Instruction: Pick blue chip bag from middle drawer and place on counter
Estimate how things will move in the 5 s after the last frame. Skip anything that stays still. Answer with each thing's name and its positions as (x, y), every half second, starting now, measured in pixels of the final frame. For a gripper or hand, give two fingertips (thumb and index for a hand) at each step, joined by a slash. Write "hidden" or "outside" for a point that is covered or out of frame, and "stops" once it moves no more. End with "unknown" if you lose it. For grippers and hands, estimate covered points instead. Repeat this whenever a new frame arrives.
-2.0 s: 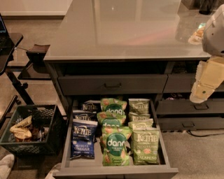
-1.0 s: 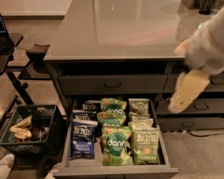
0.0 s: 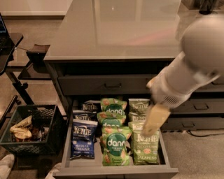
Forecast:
white plastic milk jug: hidden hidden (18, 26) (32, 26) hidden hidden hidden hidden hidden hidden hidden
robot gripper: (146, 135)/(147, 86) (125, 150)/(129, 105) (112, 156)/(118, 115) (110, 157)/(116, 115) (106, 154)/(111, 115) (103, 150)/(108, 113) (101, 146)/(108, 112) (101, 147)/(107, 113) (97, 147)/(102, 113) (92, 146)/(98, 112) (89, 143)/(95, 110)
human hand: outside outside (14, 19)/(11, 22) (34, 16)/(31, 19) outside outside outside outside outside outside outside

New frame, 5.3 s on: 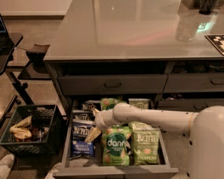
blue Kettle chip bag: (83, 139) (83, 139) (83, 139) (83, 140) (83, 142) (82, 145) (83, 148) (83, 147) (83, 147) (87, 139) (91, 130)
robot gripper: (87, 142)/(93, 109) (85, 142)/(90, 111) (84, 143)/(89, 113) (85, 145)/(90, 114) (84, 143)/(89, 118) (84, 136)/(86, 126) (84, 132)/(84, 130) (84, 132)/(85, 130) (85, 132)/(85, 130) (92, 126)/(92, 124) (98, 120)/(98, 118)

